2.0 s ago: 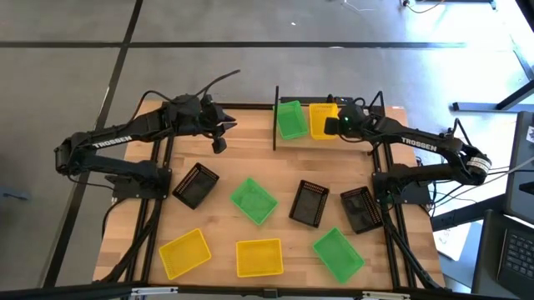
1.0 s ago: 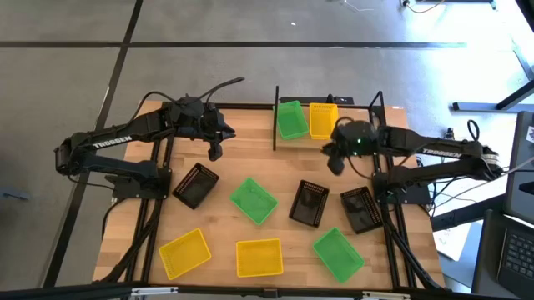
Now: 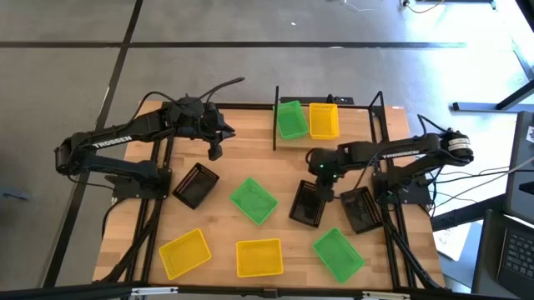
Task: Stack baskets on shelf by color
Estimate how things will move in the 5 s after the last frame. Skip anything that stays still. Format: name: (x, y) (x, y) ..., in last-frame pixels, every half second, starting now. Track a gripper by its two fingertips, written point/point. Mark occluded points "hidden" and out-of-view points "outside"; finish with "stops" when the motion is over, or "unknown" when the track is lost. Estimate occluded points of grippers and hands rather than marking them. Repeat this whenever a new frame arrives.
black plastic basket: (308, 203) (309, 205) (317, 197) (336, 174) (355, 144) (358, 135) (357, 131) (355, 129) (354, 128) hidden hidden
robot's left gripper: (235, 131)/(235, 134) (235, 131)/(235, 134) (235, 131)/(235, 134) (235, 131)/(235, 134) (235, 130)/(236, 133) (236, 129)/(237, 132) (236, 128)/(237, 131) (236, 128)/(237, 131) (235, 127)/(235, 130) (231, 141)/(232, 143) (222, 159)/(223, 161)
robot's right gripper: (315, 186)/(316, 183) (317, 189)/(317, 186) (320, 185)/(320, 185) (344, 157)/(344, 157) (366, 126)/(366, 126) (365, 109)/(365, 109) (361, 110)/(361, 110) (360, 109)/(360, 107) (366, 104)/(366, 100) (343, 119)/(344, 116) (331, 147)/(332, 144)

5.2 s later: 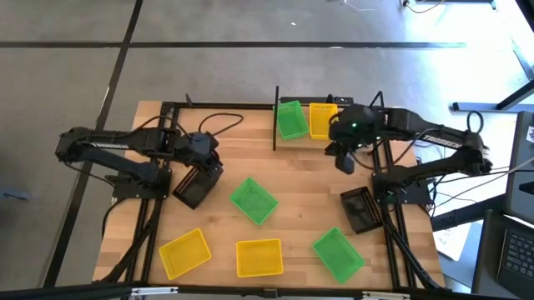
robot's left gripper: (222, 163)/(223, 165) (220, 174)/(221, 177) (218, 181)/(219, 184) stops
robot's right gripper: (324, 155)/(325, 152) (299, 181)/(299, 178) (278, 193)/(278, 190) (269, 196)/(270, 193) (268, 193)/(270, 191) (267, 195)/(269, 193) (263, 198)/(264, 196) (263, 204)/(264, 201) (258, 198)/(260, 195) stops

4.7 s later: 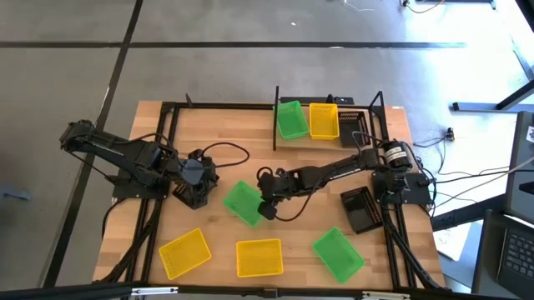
green plastic basket: (246, 203) (249, 203) (253, 201) (269, 178) (283, 151) (295, 123) (301, 108) (296, 112) stops
robot's left gripper: (217, 183)/(217, 186) (217, 183)/(217, 186) (217, 183)/(217, 186) (218, 179)/(219, 182) (221, 171)/(221, 174) (233, 157)/(233, 160) (239, 142)/(239, 146) (239, 137)/(239, 141) stops
robot's right gripper: (262, 198)/(263, 195) (263, 198)/(264, 195) (265, 198)/(265, 198) (284, 175)/(284, 175) (300, 143)/(300, 143) (328, 118)/(328, 118) (313, 112)/(313, 112) (307, 116)/(307, 116) (303, 116)/(304, 116) stops

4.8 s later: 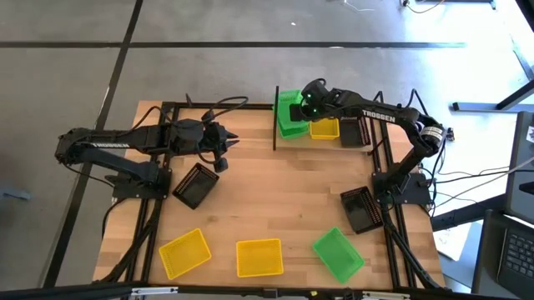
robot's left gripper: (238, 137)/(239, 140) (238, 137)/(239, 140) (238, 137)/(239, 140) (237, 138)/(238, 141) (233, 153)/(233, 156) (210, 177)/(212, 178) (209, 186)/(211, 189) (212, 188)/(214, 190) (212, 189)/(214, 191) (200, 181)/(202, 183) (200, 182)/(202, 184)
robot's right gripper: (303, 115)/(303, 115) (300, 116)/(303, 116) (303, 121)/(306, 121) (303, 112)/(306, 111) (297, 129)/(298, 126) (293, 153)/(294, 149) (293, 158)/(294, 155) (294, 165)/(294, 161) stops

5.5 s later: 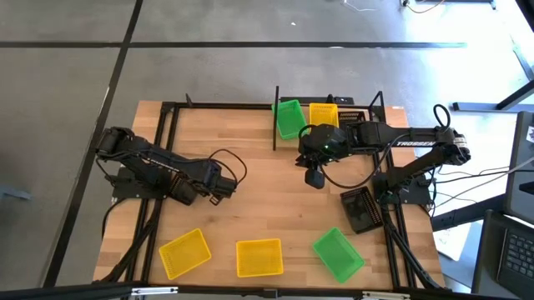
black plastic basket: (187, 182) (198, 181) (209, 179) (225, 177) (247, 174) (258, 172) (262, 171) stops
robot's left gripper: (198, 183)/(200, 185) (196, 183)/(198, 185) (209, 187)/(211, 189) (226, 185)/(226, 187) (242, 188)/(242, 188) (257, 181)/(257, 181) (258, 179)/(258, 179) (258, 179)/(258, 179) (257, 179)/(257, 179) (257, 179)/(257, 179) (259, 175)/(258, 178)
robot's right gripper: (296, 165)/(297, 162) (296, 165)/(297, 162) (296, 165)/(297, 162) (303, 160)/(303, 157) (315, 157)/(315, 154) (305, 172)/(305, 168) (288, 173)/(287, 169) (285, 168)/(284, 163) (283, 172)/(281, 167) (281, 176)/(281, 175) (281, 176)/(281, 176)

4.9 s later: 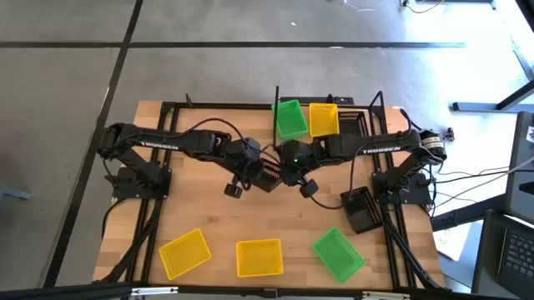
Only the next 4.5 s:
black plastic basket: (264, 173) (264, 172) (265, 172) (268, 152) (297, 127) (331, 108) (357, 117) (358, 124) stops
robot's left gripper: (258, 176)/(257, 178) (259, 173)/(257, 178) (255, 176)/(254, 180) (247, 159)/(247, 163) (239, 142)/(240, 147) (236, 135)/(237, 139) (242, 132)/(243, 137) (246, 130)/(247, 134) stops
robot's right gripper: (281, 176)/(281, 176) (281, 176)/(281, 176) (282, 176)/(282, 176) (289, 160)/(289, 160) (308, 135)/(308, 135) (344, 127)/(344, 127) (367, 136)/(367, 136) stops

